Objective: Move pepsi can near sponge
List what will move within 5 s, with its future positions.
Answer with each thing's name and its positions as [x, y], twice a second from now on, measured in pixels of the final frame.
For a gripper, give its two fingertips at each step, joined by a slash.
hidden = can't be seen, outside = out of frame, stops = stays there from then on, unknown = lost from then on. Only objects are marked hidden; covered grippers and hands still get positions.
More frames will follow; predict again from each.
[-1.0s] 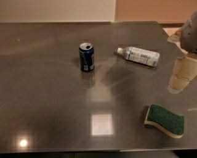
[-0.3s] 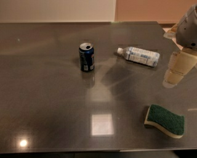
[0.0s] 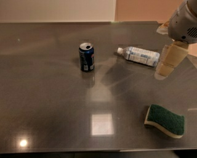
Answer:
blue pepsi can: [87, 57] [87, 57] [87, 57] [87, 57] [87, 57] [87, 57] [87, 57] [87, 57] [87, 57] [88, 55] [90, 54]
robot gripper: [159, 77]/[158, 31] [145, 66]/[148, 25] [129, 57]/[136, 21] [115, 55]/[124, 23] [103, 56]/[112, 26] [94, 58]/[102, 29] [88, 59]/[96, 32] [87, 59]/[92, 39] [85, 58]/[88, 45] [86, 55]/[88, 45] [88, 55]/[90, 44]

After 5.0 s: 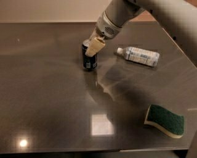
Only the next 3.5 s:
blue pepsi can: [90, 54] [97, 56] [107, 63] [119, 72] [131, 81] [139, 86] [143, 87] [146, 87]
robot gripper: [88, 55]/[90, 44] [96, 56]/[98, 44] [107, 64]/[108, 50] [119, 73]/[120, 58] [132, 81]/[134, 66] [140, 86]/[142, 70] [144, 88]/[146, 72] [146, 87]/[149, 72]

